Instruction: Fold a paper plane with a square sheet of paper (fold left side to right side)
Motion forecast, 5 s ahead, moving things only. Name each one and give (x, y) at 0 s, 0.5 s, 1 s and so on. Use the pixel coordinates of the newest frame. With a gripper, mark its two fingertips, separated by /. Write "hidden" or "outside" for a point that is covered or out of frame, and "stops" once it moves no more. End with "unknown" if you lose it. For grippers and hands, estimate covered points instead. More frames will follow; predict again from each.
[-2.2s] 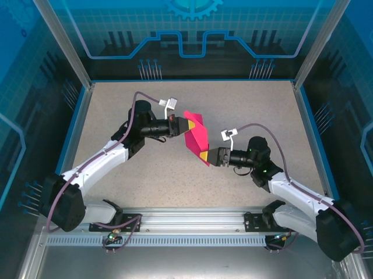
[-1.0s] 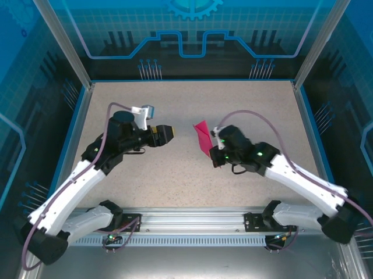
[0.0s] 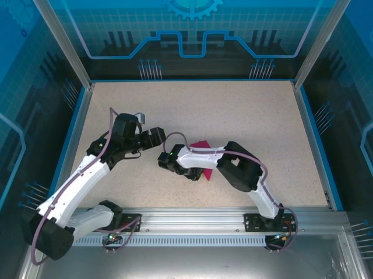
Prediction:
pink folded paper: (202, 158) (203, 158) (204, 158) (204, 155) (203, 155) (202, 154) (201, 154) (199, 157) (197, 159) stops
robot's left gripper: (148, 141)/(163, 135) (174, 144)/(185, 138) (191, 150)/(202, 146) (198, 145)/(198, 144) (197, 141)/(197, 141) (197, 143)/(197, 143) (196, 143)/(196, 143) (188, 144)/(194, 143) (191, 159)/(201, 164) (189, 170)/(201, 176) (189, 170)/(198, 175)
robot's right gripper: (201, 172)/(206, 165) (200, 173)/(214, 163) (213, 155)/(230, 152) (212, 148)/(227, 148) (209, 141)/(217, 143) (205, 139)/(209, 141) (206, 143)/(208, 144) (209, 146)/(209, 146) (204, 147)/(205, 148) stops

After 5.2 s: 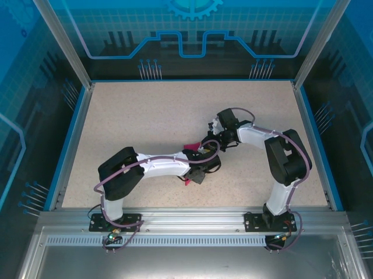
pink folded paper: (194, 160) (195, 160) (198, 162) (204, 156) (207, 152) (207, 147) (206, 146) stops
robot's left gripper: (190, 171)/(196, 175) (192, 173)/(194, 174) (197, 171)/(198, 171) (206, 163)/(206, 163) (209, 161)/(210, 161) (207, 157)/(207, 157) (206, 156)/(206, 156) (205, 156)/(205, 156) (203, 156)/(205, 155) (194, 150)/(198, 147) (197, 148)/(199, 146)
robot's right gripper: (201, 149)/(201, 149) (200, 148)/(202, 149) (206, 133)/(218, 137) (218, 148)/(232, 153) (218, 149)/(228, 153) (212, 150)/(221, 154) (209, 146)/(216, 149) (205, 144)/(211, 147) stops

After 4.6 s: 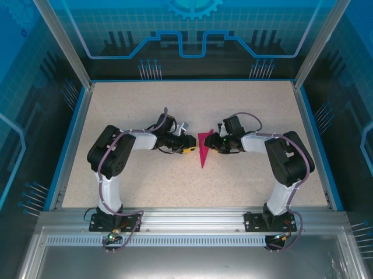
robot's left gripper: (194, 149)/(198, 147) (197, 148)/(200, 146) (201, 148)/(203, 146) (202, 147)/(202, 147) (201, 147)/(201, 147) stops
robot's right gripper: (205, 145)/(211, 148) (205, 145)/(211, 148) (205, 145)/(211, 148) (204, 143)/(211, 147) (202, 131)/(214, 139) (199, 129)/(212, 138) (198, 130)/(211, 138) (197, 132)/(211, 139) (197, 132)/(211, 140) (197, 129)/(212, 136) (202, 132)/(208, 135)

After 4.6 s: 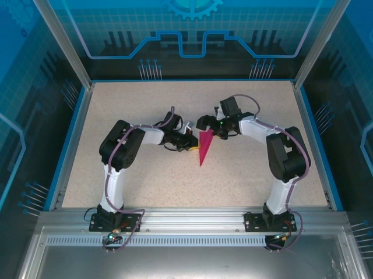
robot's left gripper: (199, 147)/(199, 147) (200, 146)/(200, 146) (200, 146)/(200, 146) (200, 146)/(200, 146) (201, 146)/(201, 146) (201, 147)/(201, 147) (201, 146)/(201, 146) (200, 146)/(202, 146) (199, 143)/(201, 142) (206, 152)/(208, 151) (203, 156)/(205, 155)
robot's right gripper: (198, 128)/(213, 134) (202, 133)/(208, 136) (203, 136)/(208, 139) (203, 136)/(208, 139) (202, 136)/(207, 138) (204, 139)/(209, 140) (205, 140)/(210, 141) stops

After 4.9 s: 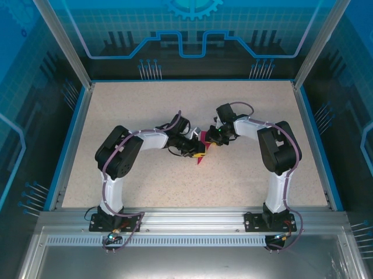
robot's right gripper: (207, 142)/(210, 143) (207, 142)/(210, 143) (206, 141)/(209, 142) (204, 144)/(206, 144) (203, 146)/(205, 146) (203, 145)/(205, 146) (208, 137)/(210, 138) (211, 131)/(213, 132) (218, 121)/(220, 122) (202, 140)/(204, 141) (203, 144)/(205, 144)

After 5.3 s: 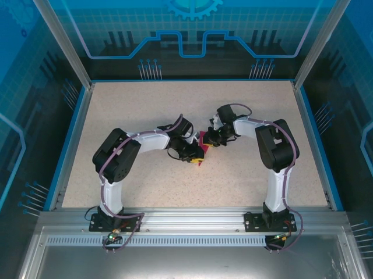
robot's left gripper: (201, 161)/(204, 160) (202, 163)/(205, 162) (201, 164)/(204, 163) (200, 164)/(203, 163) (200, 164)/(201, 164) (195, 168)/(196, 168) (198, 158)/(200, 158) (198, 164)/(200, 163) (188, 154)/(193, 152) (176, 155)/(184, 152) (170, 154)/(179, 152)
robot's right gripper: (203, 144)/(205, 144) (204, 144)/(205, 145) (204, 144)/(206, 145) (204, 144)/(206, 145) (204, 144)/(206, 145) (204, 145)/(206, 145) (204, 145)/(206, 145) (204, 144)/(206, 145) (208, 128)/(219, 130) (201, 146)/(213, 147) (205, 149)/(205, 149)

